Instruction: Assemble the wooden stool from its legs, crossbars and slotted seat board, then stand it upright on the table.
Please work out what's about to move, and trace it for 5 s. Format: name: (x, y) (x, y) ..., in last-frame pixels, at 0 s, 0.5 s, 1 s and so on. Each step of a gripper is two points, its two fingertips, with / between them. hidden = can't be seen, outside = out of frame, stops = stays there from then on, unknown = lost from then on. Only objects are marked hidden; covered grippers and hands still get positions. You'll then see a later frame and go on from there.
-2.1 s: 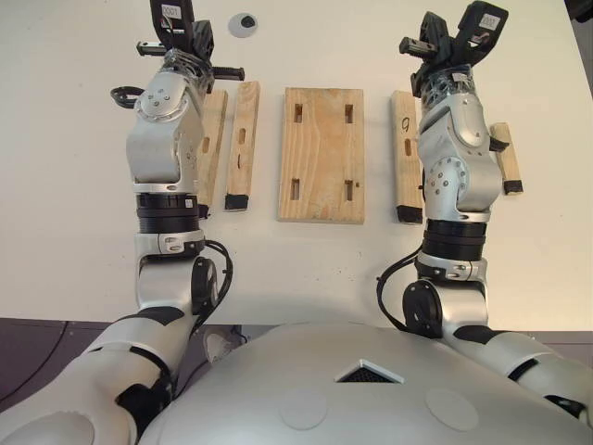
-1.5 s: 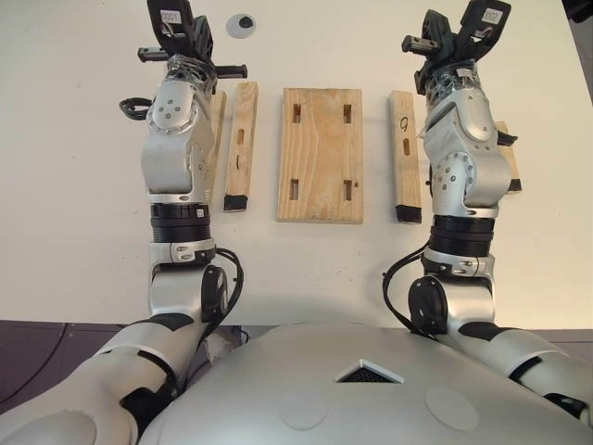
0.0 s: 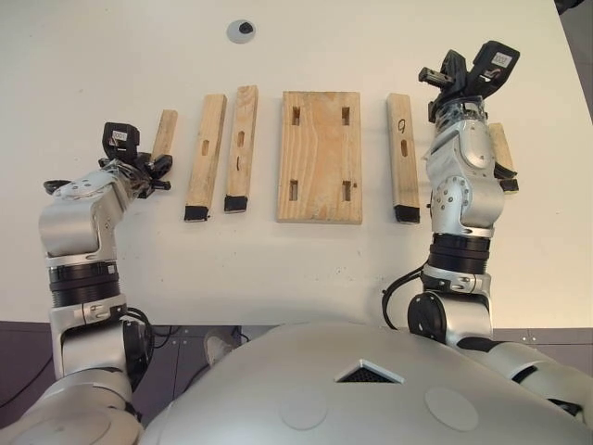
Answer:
plain wooden crossbar: (160, 148) (229, 60) (279, 10) (302, 18) (324, 26) (461, 61) (497, 104) (498, 121) (500, 121) (487, 130) (482, 131)
left gripper: (141, 158)/(170, 157) (210, 59)/(242, 65) (258, 5)/(290, 17) (274, 18)/(301, 37) (290, 32)/(311, 57) (220, 22)/(251, 36) (133, 40)/(153, 38) (133, 62)/(152, 59) (136, 59)/(155, 57) (142, 62)/(160, 60) (143, 98)/(159, 94)
right gripper: (450, 50)/(461, 56) (374, 19)/(396, 21) (332, 0)/(358, 0) (338, 0)/(362, 0) (345, 0)/(366, 0) (479, 31)/(496, 35) (513, 77)/(530, 80) (517, 95)/(535, 98) (511, 98)/(535, 109) (487, 119)/(509, 128) (443, 175)/(471, 165)

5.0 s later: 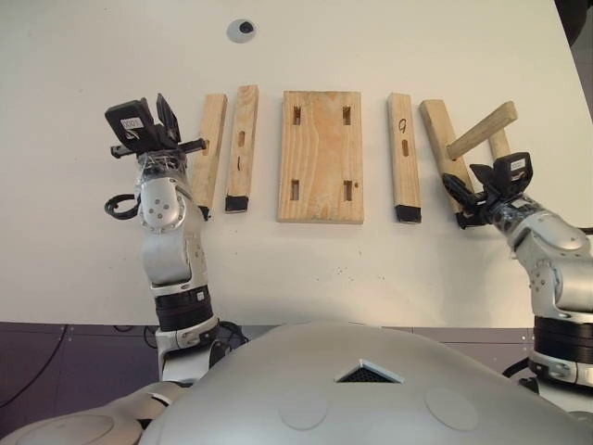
plain wooden crossbar: (482, 131) (482, 132) hidden hidden (410, 2) hidden (301, 33) (329, 101) (318, 114) (327, 137) (336, 144)
wooden leg with black tip: (449, 162) (451, 162) (449, 9) (414, 19) (386, 39) (335, 32) (229, 57) (255, 100) (246, 112) (250, 126) (262, 126)
left gripper: (143, 98)/(159, 94) (144, 93)/(158, 88) (232, 0)/(264, 0) (296, 0)/(320, 0) (269, 0)/(296, 0) outside (148, 0)/(181, 0) (221, 19)/(248, 31) (226, 43)/(239, 66) (247, 72)/(251, 111) (258, 80)/(266, 124)
right gripper: (443, 175)/(471, 165) (448, 183)/(477, 172) (428, 0)/(454, 0) (397, 0)/(426, 0) (393, 84)/(414, 54) (372, 100)/(371, 68) (415, 17)/(423, 13) (439, 2)/(446, 0) (444, 12)/(451, 9) (448, 35)/(453, 32) (445, 52)/(450, 49)

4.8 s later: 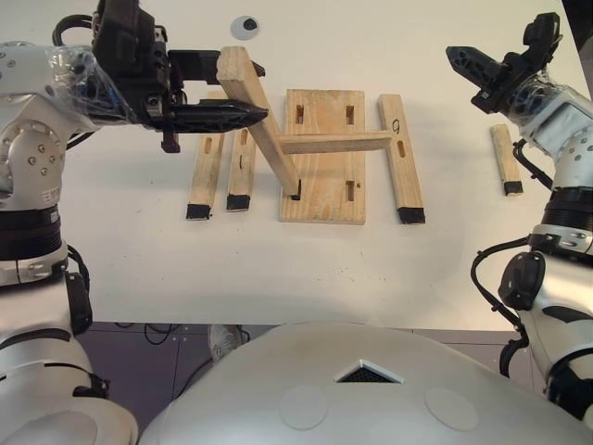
wooden leg with black tip: (260, 123) (264, 131) (266, 135) (266, 135) (266, 135) (266, 135) (266, 135) (266, 135) (266, 135) (265, 139) (264, 140)
wooden leg marked 1: (242, 146) (242, 146) (242, 146) (242, 146) hidden hidden (322, 5) (339, 6) (358, 5) (356, 6) (392, 23)
wooden leg with black tip: (206, 156) (206, 156) (206, 156) (204, 155) (198, 155) stops
left gripper: (265, 71)/(269, 113) (248, 94)/(261, 142) (234, 124)/(257, 160) (236, 127)/(262, 140) (236, 57)/(263, 62) (249, 0)/(275, 0) (312, 0)/(332, 0) (352, 0)/(371, 0) (347, 5)/(361, 36) (344, 5)/(358, 39) outside
right gripper: (446, 51)/(451, 47) (443, 54)/(448, 51) (454, 55)/(460, 51) (467, 39)/(476, 36) (457, 18)/(474, 16) (449, 0)/(473, 0) outside outside outside outside (445, 0)/(454, 0)

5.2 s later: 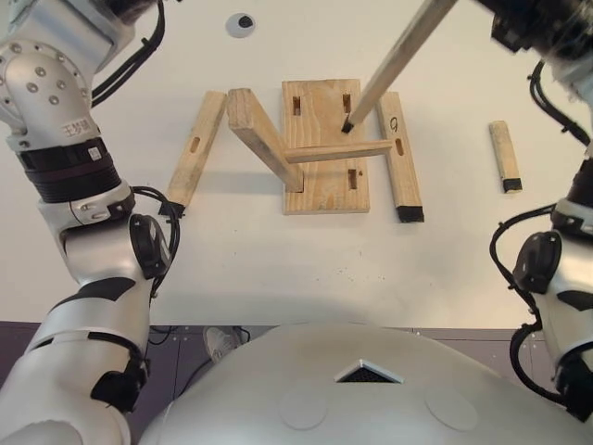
slotted wooden seat board: (325, 146) (325, 146) (325, 146) (325, 146) (326, 149) (324, 149) (320, 148) (316, 147) (313, 145) (311, 141) (315, 139)
plain wooden crossbar: (338, 151) (338, 151) (339, 153) (341, 159) (337, 162) (334, 160) (328, 157) (322, 154) (317, 151) (310, 147) (310, 143)
wooden leg with black tip: (264, 140) (264, 140) (265, 142) (268, 148) (263, 148) (258, 146) (251, 147) (243, 148) (236, 148) (236, 144) (241, 138)
wooden leg marked 1: (417, 33) (427, 85) (423, 94) (423, 108) (413, 121) (410, 121) (404, 126) (398, 132) (391, 136) (382, 129) (382, 125)
left gripper: outside outside (261, 0)/(280, 0) (269, 0)/(287, 0) (337, 24)/(353, 82) (347, 146)/(350, 182) (342, 143)/(346, 172) (337, 140)/(341, 163) (333, 137)/(336, 155) (328, 133)/(332, 151) (338, 100)/(344, 122)
right gripper: (445, 0)/(454, 0) (436, 38)/(439, 18) (426, 61)/(426, 34) (424, 98)/(423, 62) (408, 115)/(407, 78) (402, 113)/(404, 77) (397, 126)/(398, 87) (391, 139)/(392, 97) (383, 147)/(385, 104) (369, 137)/(372, 95) (342, 156)/(349, 108)

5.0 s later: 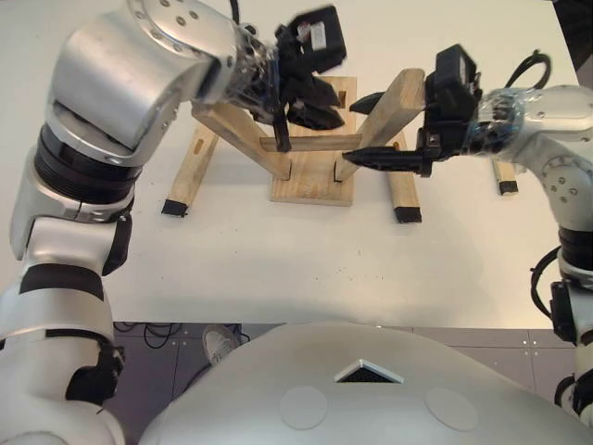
slotted wooden seat board: (315, 139) (311, 138) (312, 143) (315, 150) (330, 148) (330, 148) (328, 148) (316, 156) (313, 167) (314, 169) (314, 173)
plain wooden crossbar: (310, 143) (300, 143) (298, 149) (297, 156) (275, 127) (275, 127) (273, 128) (251, 125) (245, 126) (246, 119) (246, 120)
wooden leg with black tip: (241, 138) (228, 122) (227, 118) (228, 117) (233, 75) (233, 75) (230, 75) (219, 75) (223, 72) (242, 61) (245, 63)
wooden leg marked 1: (382, 125) (372, 134) (367, 149) (365, 165) (318, 164) (318, 164) (316, 164) (280, 170) (245, 177) (222, 162) (219, 163)
wooden leg marked 9: (397, 158) (398, 158) (398, 158) (398, 158) (416, 159) stops
left gripper: (338, 100)/(344, 122) outside outside (221, 96)/(229, 100) (180, 47)/(187, 48) (257, 183)/(259, 187) (314, 220)/(317, 223) (264, 213)/(266, 217) (233, 186)/(236, 190) (190, 148)/(195, 153) (268, 225)/(271, 229)
right gripper: (342, 156)/(349, 108) (340, 165)/(349, 120) (338, 143)/(346, 115) (336, 113)/(341, 105) (321, 98)/(325, 94) (390, 81)/(395, 76) (369, 93)/(372, 88) (365, 141)/(367, 136) (348, 162)/(350, 158) (339, 111)/(341, 106) (351, 127)/(353, 123)

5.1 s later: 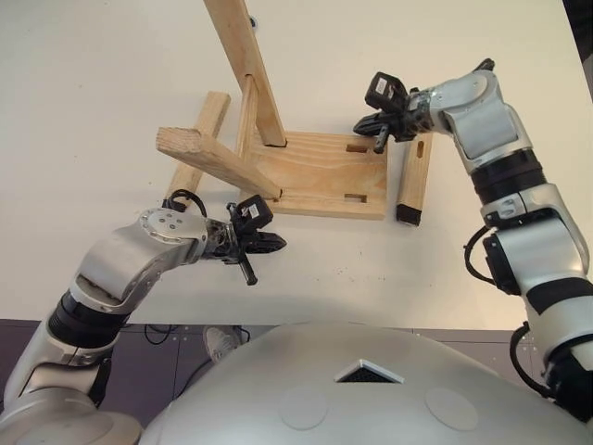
slotted wooden seat board: (314, 173) (308, 154) (310, 151) stops
plain wooden crossbar: (246, 121) (303, 44) (310, 39) (316, 35) stops
wooden leg with black tip: (246, 63) (255, 46) (262, 44) (268, 42) stops
wooden leg marked 1: (219, 163) (355, 44) (360, 43) stops
short crossbar with black tip: hidden (506, 158) hidden hidden (506, 158) (506, 158) (506, 158) (497, 123) (483, 68) hidden hidden
left gripper: (284, 240)/(286, 244) (263, 154)/(265, 159) (216, 92)/(222, 94) (173, 50)/(183, 50) (155, 76)/(165, 74) (150, 82)/(160, 79) (146, 78)/(156, 74) (133, 39)/(153, 36) (116, 0)/(148, 0) outside outside
right gripper: (353, 131)/(355, 126) (348, 172)/(350, 167) (401, 103)/(408, 101) (451, 55)/(469, 54) (474, 93)/(511, 85) (477, 141)/(514, 130) (488, 172)/(515, 162) (493, 145)/(509, 138) (453, 79)/(473, 72) (389, 29)/(410, 27) (350, 0)/(372, 0)

